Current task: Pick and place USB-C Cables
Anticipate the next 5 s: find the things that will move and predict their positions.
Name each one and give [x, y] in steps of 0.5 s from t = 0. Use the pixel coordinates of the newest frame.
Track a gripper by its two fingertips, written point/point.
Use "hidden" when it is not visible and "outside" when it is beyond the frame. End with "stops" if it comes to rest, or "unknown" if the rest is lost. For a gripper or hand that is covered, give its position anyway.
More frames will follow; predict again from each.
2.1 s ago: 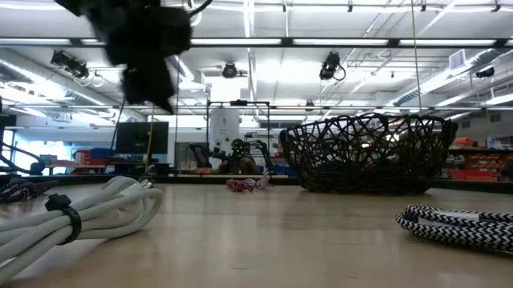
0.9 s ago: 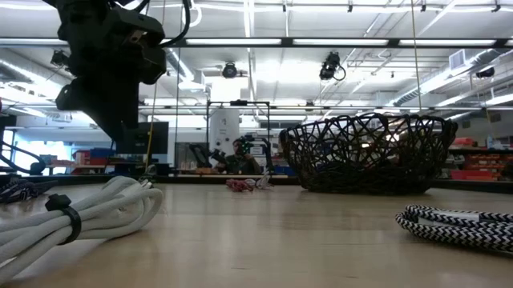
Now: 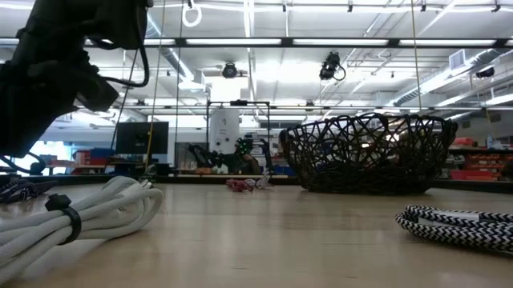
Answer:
dark purple braided cable: [21, 190] [21, 190] [21, 190] [21, 190] [21, 190] [30, 190] [105, 157] [181, 99] [200, 77] [201, 78] [248, 64]
dark woven basket: [368, 154] [368, 154] [368, 154] [368, 154] [368, 154] [368, 154] [368, 154] [368, 154] [376, 152] [386, 148] [390, 146]
robot's left gripper: [3, 157]/[14, 159] [34, 163]/[2, 160] [45, 169]/[4, 168] [62, 179]/[24, 182] [55, 192]/[16, 196] [47, 200]/[24, 202] [97, 179]/[94, 180] [192, 94]/[191, 94] [198, 86]/[197, 87] [199, 86]/[199, 86] [230, 68]/[230, 68]
robot's right gripper: outside outside outside outside outside outside outside [339, 58]/[339, 59] [401, 160]/[401, 160] [332, 78]/[332, 79] outside

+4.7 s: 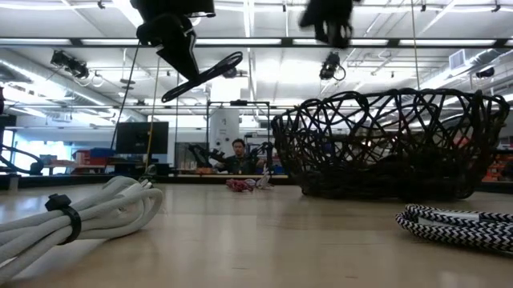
dark purple braided cable: [202, 77] [279, 55] [349, 41] [359, 93] [360, 99] [383, 153] stops
robot's left gripper: [201, 85]/[200, 85] [258, 62]/[258, 62] [355, 42]/[355, 42] [350, 107]/[349, 107] [351, 114]/[350, 115] [361, 109]/[354, 113] [315, 74]/[316, 72] [235, 4]/outside outside stops
robot's right gripper: [301, 23]/[301, 23] outside outside outside outside outside outside outside outside outside outside

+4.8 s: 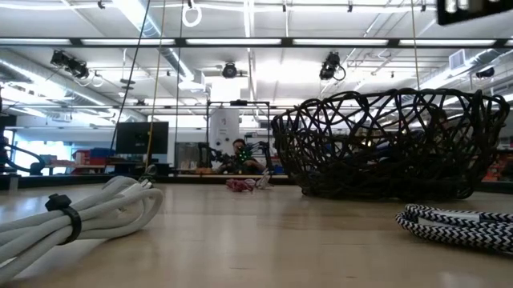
robot's left gripper: outside outside outside [201, 16]/[203, 14] [158, 68]/[163, 69] [139, 140]/[135, 139] [156, 152]/[146, 155] [157, 155]/[149, 156] [153, 164]/[135, 165] [158, 168]/[140, 173] [156, 174]/[137, 178]

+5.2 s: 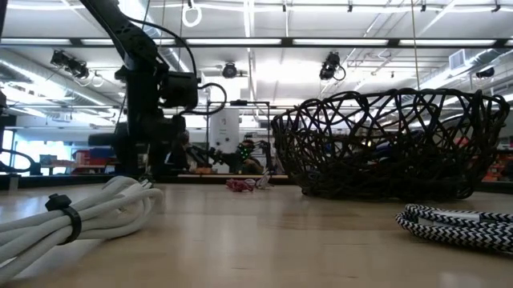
dark green braided cable: [141, 184] [141, 184] [173, 163] [250, 111] [316, 73] [339, 90] [356, 113] [365, 143] [366, 150] stops
robot's left gripper: [157, 184]/[137, 187] [155, 188]/[146, 191] [200, 156]/[198, 156] [281, 42]/[280, 42] [344, 57]/[343, 57] [370, 89]/[368, 90] [376, 87]/[370, 88] [383, 73]/[378, 79] [268, 84]/[271, 82] [238, 107]/[231, 104] [227, 153]/[215, 152]

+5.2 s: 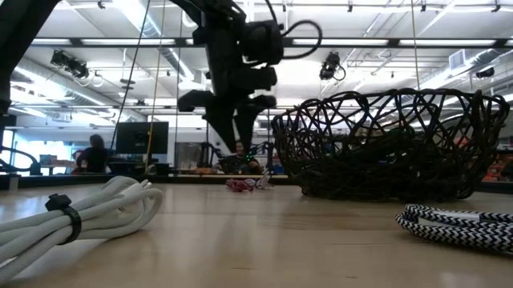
red braided cable: [240, 186] [240, 186] [240, 186] [236, 175] [229, 156] [223, 138] [284, 92] [336, 61] [354, 89] [371, 117] [378, 128]
dark woven basket: [390, 146] [390, 146] [390, 146] [392, 145] [396, 144] [401, 143] stops
robot's left gripper: [249, 152]/[236, 154] [247, 154]/[230, 157] [250, 174]/[233, 177] [251, 188]/[233, 191] [240, 191]/[238, 191] [243, 138]/[241, 138] [308, 19]/[307, 19] [360, 58]/[357, 59] [370, 88]/[367, 90] [372, 89]/[360, 98] [276, 56]/[274, 52]

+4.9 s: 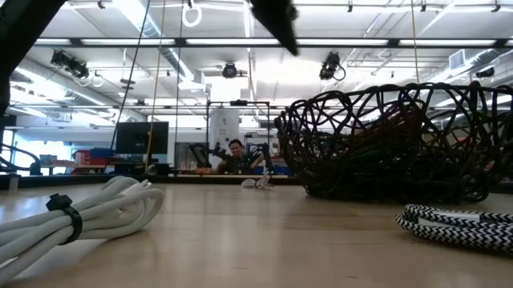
dark purple braided cable: [392, 156] [392, 156] [392, 156] [385, 158] [370, 158] stops
dark green braided cable: [375, 150] [375, 150] [375, 150] [368, 150] [353, 150] stops
red braided cable: [378, 128] [378, 128] [378, 128] [372, 128] [361, 128] stops
dark woven basket: [401, 143] [401, 143] [401, 143] [393, 139] [377, 136] stops
robot's left gripper: [298, 55]/[296, 53] [234, 79]/[231, 75] [229, 91]/[228, 88] [223, 98]/[222, 96] [237, 100]/[233, 97] [232, 120]/[228, 119] [245, 149]/[237, 150] [259, 146]/[247, 149] [263, 159]/[252, 162] [262, 174]/[250, 177] [265, 174]/[254, 177]
robot's right gripper: outside [362, 73]/[362, 73] [405, 129]/[405, 129] [394, 144]/[394, 144] [357, 87]/[357, 87] [346, 9]/[346, 9] outside outside outside outside outside

